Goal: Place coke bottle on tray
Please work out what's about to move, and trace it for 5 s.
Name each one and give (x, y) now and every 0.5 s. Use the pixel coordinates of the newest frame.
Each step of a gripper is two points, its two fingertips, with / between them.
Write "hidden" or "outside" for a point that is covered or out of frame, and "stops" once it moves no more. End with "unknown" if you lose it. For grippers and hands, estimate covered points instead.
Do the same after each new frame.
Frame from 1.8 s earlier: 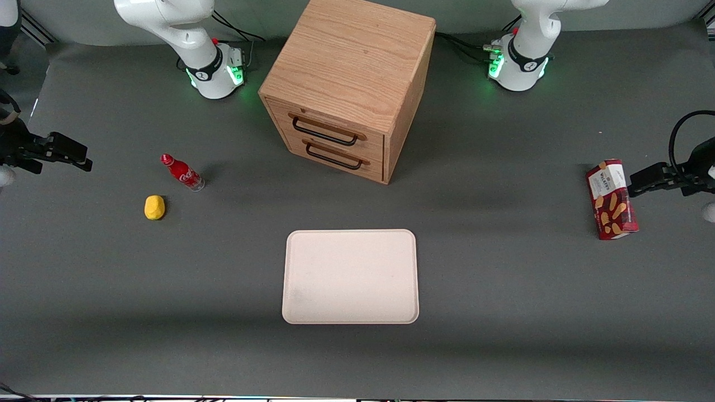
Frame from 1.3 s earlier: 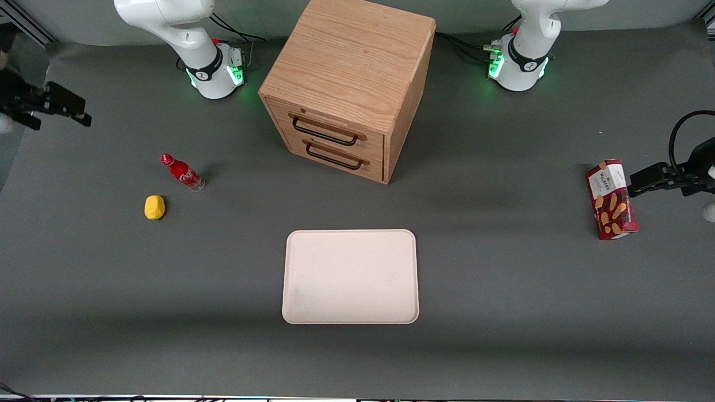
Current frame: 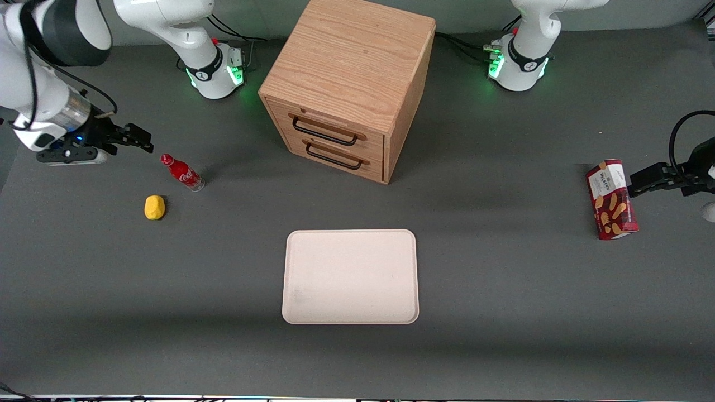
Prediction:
red coke bottle: (184, 173) (184, 173) (184, 173) (184, 173) (166, 166) (143, 156) (119, 147) (122, 168) (134, 195) (207, 219) (280, 243)
gripper: (117, 152)/(150, 150) (145, 164)/(175, 163) (155, 165)/(183, 164) (159, 164)/(183, 164) (168, 164)/(177, 164) (153, 162)/(163, 162) (94, 139)/(106, 139) (59, 136)/(74, 136) (102, 190)/(116, 188) (192, 225)/(206, 226) (264, 235)/(277, 238)

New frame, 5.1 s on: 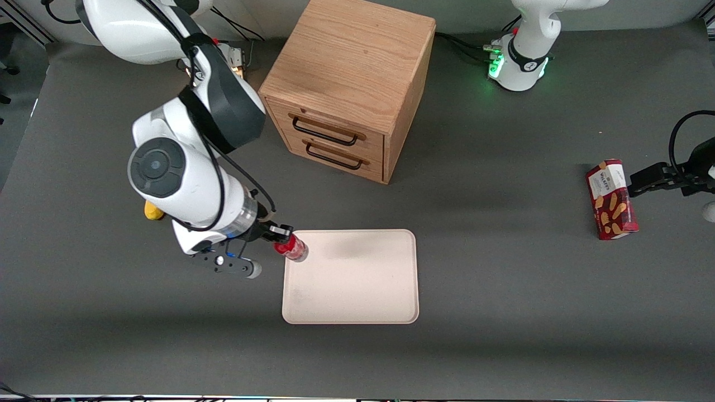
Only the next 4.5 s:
red coke bottle: (292, 247) (296, 264) (299, 273) stops
gripper: (271, 237)/(284, 240) (275, 253)/(287, 256) (288, 269)/(299, 272) (290, 271)/(301, 274) (289, 269)/(300, 272) (274, 265)/(307, 274) (229, 212)/(268, 222) (143, 180)/(188, 186) (71, 173)/(117, 172) (47, 180)/(92, 178)

